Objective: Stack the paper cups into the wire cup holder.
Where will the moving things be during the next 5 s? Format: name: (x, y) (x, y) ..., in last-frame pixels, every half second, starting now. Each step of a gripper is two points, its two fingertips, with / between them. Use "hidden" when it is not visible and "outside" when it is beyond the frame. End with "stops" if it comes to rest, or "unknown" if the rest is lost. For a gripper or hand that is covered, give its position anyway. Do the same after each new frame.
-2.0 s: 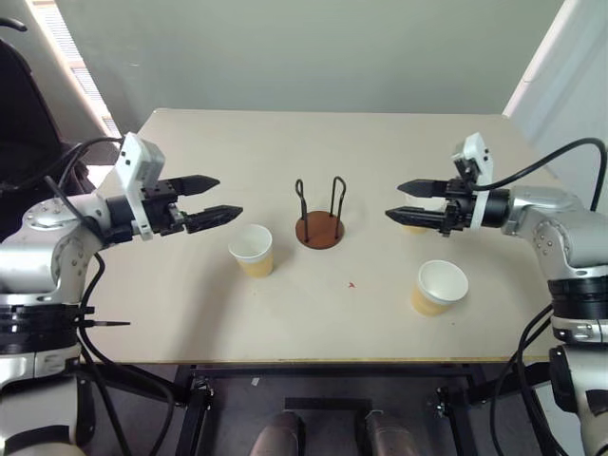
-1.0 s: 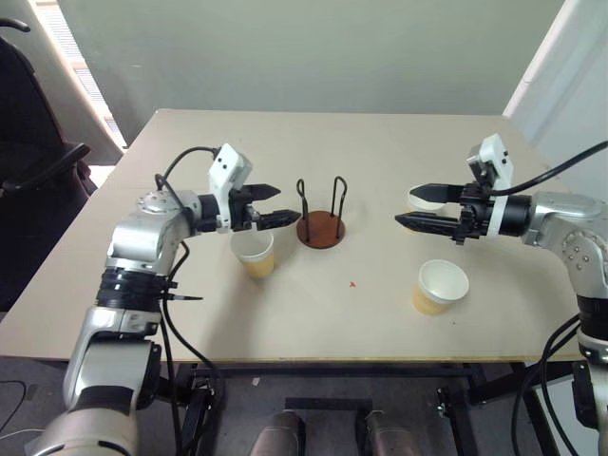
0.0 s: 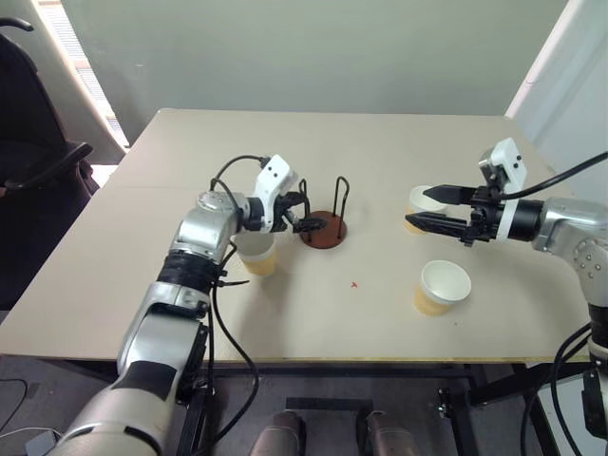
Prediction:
wire cup holder with wooden base: (321, 219) (330, 220) (352, 254) (357, 259) (361, 264) stops
yellow and white paper cup: (421, 209) (430, 211) (430, 211) (430, 211) (430, 211) (430, 211) (430, 211) (431, 208) (424, 198) (387, 199) (372, 225)
left gripper: (309, 198)/(328, 223) (331, 205)/(335, 209) (352, 239)/(357, 244) (346, 242)/(350, 259) (339, 245)/(343, 275) (315, 227)/(321, 266) (303, 200)/(311, 241) (294, 203)/(305, 243) (275, 198)/(286, 235) (281, 193)/(291, 232) (285, 191)/(294, 232)
right gripper: (422, 192)/(405, 217) (443, 210)/(427, 238) (461, 218)/(449, 252) (456, 207)/(444, 242) (450, 196)/(439, 231) (441, 182)/(428, 217) (429, 192)/(421, 223) (429, 204)/(425, 224) (430, 199)/(427, 206) (402, 204)/(399, 214) (384, 216)/(385, 233)

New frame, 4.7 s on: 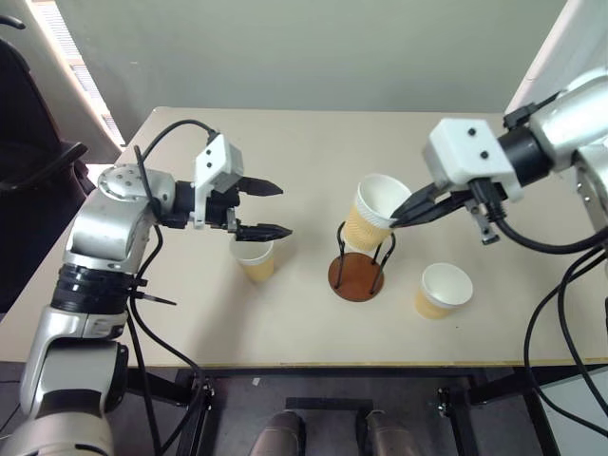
wire cup holder with wooden base: (359, 267) (359, 267) (359, 267) (359, 267) (359, 267) (359, 267) (359, 267) (359, 267) (366, 267) (372, 268) (373, 269)
yellow and white paper cup: (375, 212) (369, 234) (363, 256) (363, 256) (363, 256) (363, 256) (363, 256) (363, 256) (371, 256) (377, 259) (379, 259)
yellow and white paper cup: (254, 255) (254, 255) (254, 255) (254, 255) (254, 255) (253, 249) (285, 220) (338, 176) (371, 204) (378, 227) (382, 248)
yellow and white paper cup: (442, 290) (442, 290) (442, 290) (442, 290) (442, 290) (442, 290) (442, 290) (442, 290) (450, 293) (457, 296) (463, 299)
left gripper: (284, 192)/(293, 232) (286, 191)/(295, 232) (288, 190)/(297, 232) (261, 223)/(264, 269) (254, 236)/(258, 280) (256, 249)/(260, 270) (288, 231)/(293, 239) (336, 192)/(343, 201) (366, 216)/(371, 225) (373, 238)/(376, 247) (406, 222)/(385, 259)
right gripper: (391, 217)/(389, 226) (380, 216)/(383, 237) (368, 215)/(378, 248) (373, 204)/(381, 240) (371, 205)/(379, 241) (373, 207)/(381, 242) (386, 210)/(392, 244) (405, 213)/(408, 246) (455, 199)/(450, 235) (461, 201)/(454, 237) (462, 199)/(455, 236)

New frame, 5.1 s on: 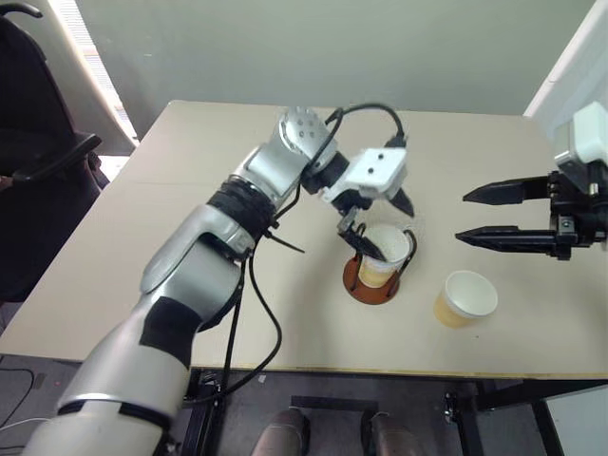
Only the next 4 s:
yellow and white paper cup: (465, 299) (465, 299) (465, 299) (462, 298) (456, 296) (424, 216) (394, 212) (391, 228) (378, 248)
left gripper: (414, 217)/(387, 261) (369, 186)/(356, 231) (342, 198)/(330, 243) (331, 193)/(321, 238) (314, 192)/(306, 237) (312, 194)/(302, 240) stops
right gripper: (463, 199)/(455, 236) (471, 254)/(465, 287) (457, 284)/(453, 336) (452, 294)/(448, 338) (449, 304)/(443, 319) (424, 228)/(416, 240) (395, 226)/(389, 238) (398, 238)/(392, 252) (370, 237)/(381, 261)

